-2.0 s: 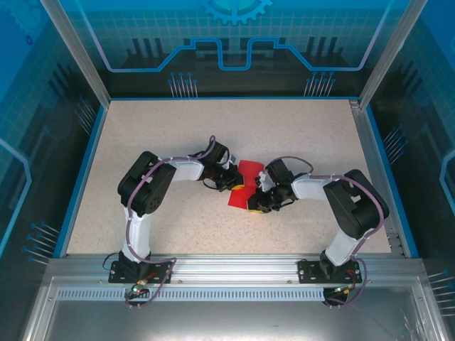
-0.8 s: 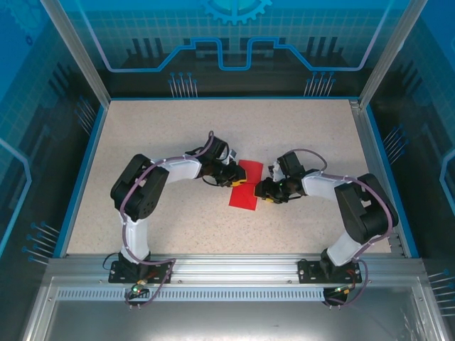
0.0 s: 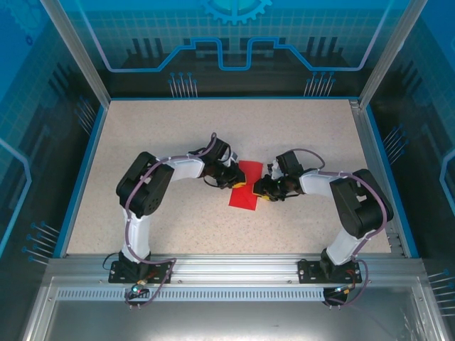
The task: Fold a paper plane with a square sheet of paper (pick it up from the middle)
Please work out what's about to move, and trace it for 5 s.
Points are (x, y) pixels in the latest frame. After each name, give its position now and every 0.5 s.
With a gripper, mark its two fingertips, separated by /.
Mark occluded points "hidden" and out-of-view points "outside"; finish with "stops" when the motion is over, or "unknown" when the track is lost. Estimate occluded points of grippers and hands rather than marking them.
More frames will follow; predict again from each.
red folded paper: (246, 185) (245, 185) (251, 176) (259, 161) (255, 167) (251, 174) (247, 181) (245, 182) stops
robot's left gripper: (244, 185)/(245, 184) (243, 187)/(245, 186) (241, 185)/(243, 184) (224, 170)/(227, 168) (205, 171)/(209, 168) (184, 174)/(189, 170) (191, 178)/(198, 175) (221, 177)/(227, 174) (234, 174)/(239, 171) (234, 175)/(239, 173) (232, 177)/(237, 175)
robot's right gripper: (253, 192)/(259, 195) (252, 190)/(257, 193) (252, 190)/(254, 191) (263, 169)/(264, 170) (282, 170)/(283, 170) (242, 187)/(246, 185) (247, 183)/(250, 183) (247, 194)/(249, 195) (241, 194)/(244, 196) (256, 193)/(262, 195) (257, 200)/(263, 203)

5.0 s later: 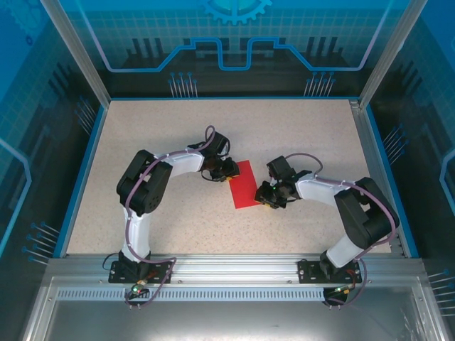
robot's right gripper: (257, 200)/(263, 203) (255, 199)/(260, 202) (249, 189)/(256, 192) (253, 195)/(261, 199) (246, 195)/(254, 199) (241, 178)/(252, 183) (246, 183)/(253, 186) (251, 188)/(253, 189) (250, 192)/(252, 193) (250, 189)/(255, 192) (248, 186)/(251, 188)

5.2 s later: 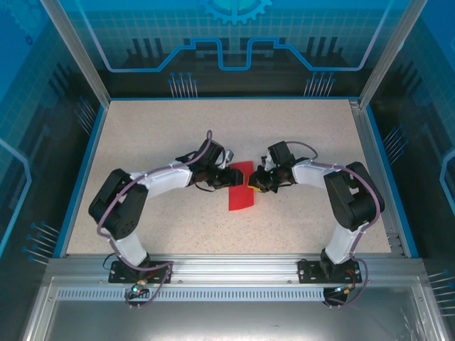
robot's left gripper: (233, 185)/(242, 183) (245, 206)/(255, 215) (244, 200)/(252, 208) (247, 203)/(247, 203) (244, 197)/(244, 197) (242, 196)/(243, 196) (240, 195)/(240, 195) (235, 193)/(236, 193) (233, 192)/(233, 192) stops
robot's right gripper: (248, 186)/(250, 187) (249, 185)/(250, 186) (248, 185)/(250, 187) (249, 185)/(251, 186) (257, 178)/(261, 181) (247, 174)/(249, 175) stops

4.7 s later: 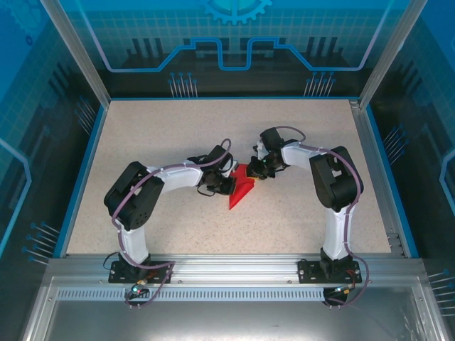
robot's right gripper: (248, 177)/(250, 177) (248, 177)/(250, 178) (248, 177)/(250, 178) (248, 177)/(250, 178) (248, 177)/(250, 178) (248, 177)/(250, 178) (248, 177)/(250, 178) (248, 177)/(250, 178) (250, 170)/(254, 171) (244, 202)/(244, 202) (231, 201)/(231, 201)

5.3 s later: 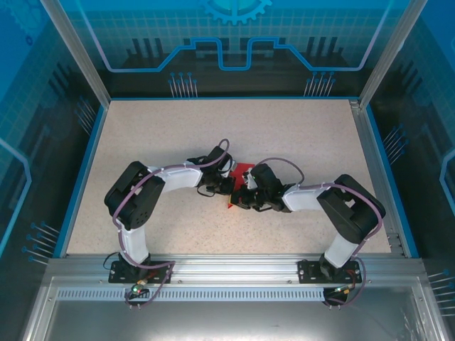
robot's right gripper: (230, 201)/(230, 201) (231, 204)/(231, 204) (231, 202)/(231, 202) (230, 205)/(230, 205) (231, 205)/(231, 205) (236, 197)/(236, 197) (238, 200)/(238, 200) (243, 190)/(243, 190) (245, 194)/(245, 194) (247, 183)/(247, 183) (248, 186)/(248, 186)

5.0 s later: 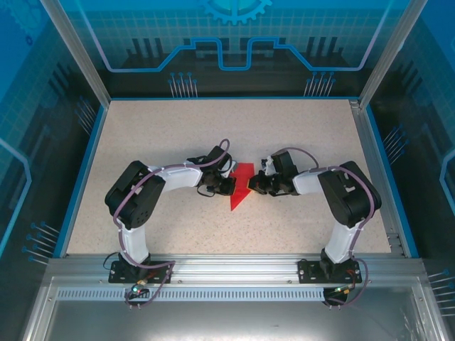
robot's left gripper: (231, 192)/(231, 192) (231, 192)/(231, 192) (231, 192)/(231, 192) (231, 192)/(231, 192) (226, 191)/(233, 192) (238, 190)/(241, 190) (241, 206)/(242, 206) (240, 204)/(242, 203) (237, 203)/(239, 203) stops
robot's right gripper: (248, 187)/(248, 187) (251, 181)/(251, 181) (252, 184)/(252, 184) (247, 183)/(247, 183) (247, 187)/(247, 187) (247, 187)/(247, 187) (247, 187)/(247, 187) (247, 187)/(247, 187) (247, 187)/(247, 187) (246, 177)/(246, 177) (240, 193)/(240, 193)

